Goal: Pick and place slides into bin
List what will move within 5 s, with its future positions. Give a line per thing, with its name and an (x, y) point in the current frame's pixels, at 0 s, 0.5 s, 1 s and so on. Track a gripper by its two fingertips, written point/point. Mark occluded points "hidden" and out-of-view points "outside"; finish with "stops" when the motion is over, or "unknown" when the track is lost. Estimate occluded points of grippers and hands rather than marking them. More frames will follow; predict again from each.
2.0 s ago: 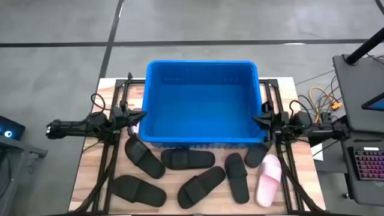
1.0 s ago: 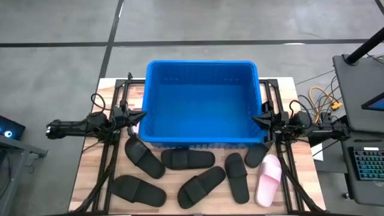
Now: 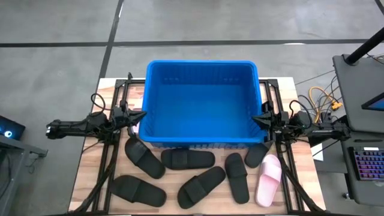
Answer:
left gripper: (146, 112)/(146, 113) (146, 112)/(146, 113) (146, 112)/(146, 113) (146, 112)/(146, 113) (142, 106)/(142, 107) (124, 92)/(125, 93) (124, 79)/(126, 80) (115, 62)/(121, 67) (131, 67)/(135, 72) (136, 73)/(141, 80) (140, 81)/(145, 87)
right gripper: (252, 118)/(252, 116) (252, 118)/(252, 116) (252, 118)/(252, 116) (252, 117)/(252, 116) (263, 106)/(265, 104) (269, 92)/(270, 91) (270, 84)/(275, 77) (273, 80)/(277, 70) (272, 89)/(268, 81) (250, 100)/(248, 93) (230, 126)/(230, 121)

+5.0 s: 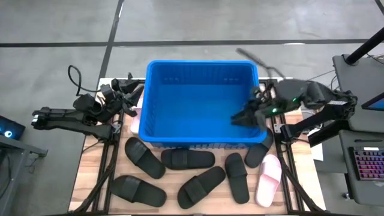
right gripper: (231, 123)/(231, 118) (227, 157)/(227, 151) (228, 177)/(228, 168) (231, 184)/(231, 174) (236, 183)/(235, 172) (238, 180)/(237, 169) (238, 177)/(238, 166) (237, 174)/(237, 165) stops

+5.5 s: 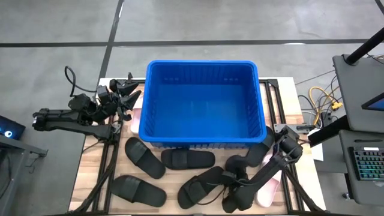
small black slide: (236, 179) (236, 182) (235, 183) (235, 183) (235, 185) (234, 188) (212, 172) (211, 161) (210, 149) (208, 140) (206, 134)
left gripper: (139, 83)/(142, 91) (140, 83)/(142, 91) (142, 84)/(145, 92) (143, 85)/(145, 93) (144, 86)/(147, 93) (148, 88)/(151, 95) (150, 88)/(152, 95) (149, 87)/(152, 94) (149, 87)/(152, 94) (148, 86)/(151, 93) (146, 85)/(149, 92)
right gripper: (236, 173)/(236, 169) (235, 176)/(236, 172) (235, 177)/(235, 173) (234, 177)/(235, 173) (234, 178)/(234, 174) (232, 180)/(232, 176) (213, 166)/(213, 162) (211, 155)/(211, 151) (209, 143)/(209, 139) (208, 134)/(208, 130) (206, 128)/(206, 124)

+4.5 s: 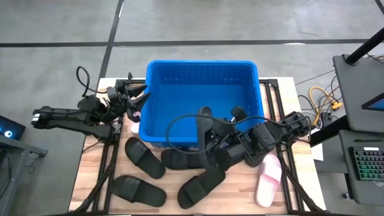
small black slide: (208, 140) (206, 134) (206, 119) (206, 106) (213, 92) (222, 89) (227, 92) (232, 95) (236, 96) stops
left gripper: (148, 86)/(151, 93) (146, 85)/(149, 92) (139, 83)/(142, 90) (124, 78)/(127, 83) (120, 75)/(123, 82) stops
right gripper: (208, 134)/(208, 130) (206, 128)/(206, 124) (205, 113)/(205, 109) (206, 100)/(206, 96) (213, 87)/(213, 84) (222, 85)/(222, 81) (227, 88)/(227, 84) (231, 91)/(231, 87) (236, 92)/(236, 89) stops

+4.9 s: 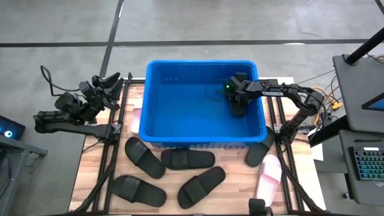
right gripper: (238, 94)/(238, 91) (238, 96)/(238, 91) (238, 99)/(238, 92) (238, 98)/(238, 90) (239, 100)/(238, 91) (242, 116)/(241, 108) (245, 133)/(244, 125) (253, 159)/(251, 151) (257, 161)/(255, 152) (257, 158)/(254, 149) (259, 155)/(256, 145)

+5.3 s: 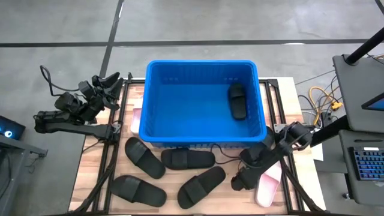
small black slide: (238, 101) (238, 101) (236, 101) (234, 101) (233, 101) (233, 101) (232, 104) stops
small black slide: (259, 146) (259, 146) (259, 146) (259, 146) (260, 147) (262, 147) (264, 150) (265, 156) (265, 166) (264, 178) (240, 127)
blue plastic bin: (202, 104) (202, 104) (201, 104) (198, 104) (197, 104) (197, 104) (194, 106) stops
left gripper: (119, 72)/(123, 78) (122, 73)/(126, 79) (125, 74)/(129, 79) (126, 74)/(130, 79) (127, 74)/(130, 79) (127, 74)/(130, 79) (126, 74)/(130, 79) (126, 74)/(130, 79) (126, 74)/(130, 79) (127, 74)/(130, 79) (130, 74)/(133, 80)
right gripper: (260, 152)/(257, 143) (263, 149)/(259, 140) (264, 147)/(260, 138) (264, 144)/(260, 137) (264, 142)/(261, 138) (265, 142)/(263, 139) (266, 146)/(263, 142) (266, 153)/(263, 150) (264, 163)/(261, 161) (262, 174)/(258, 173) (239, 124)/(237, 121)

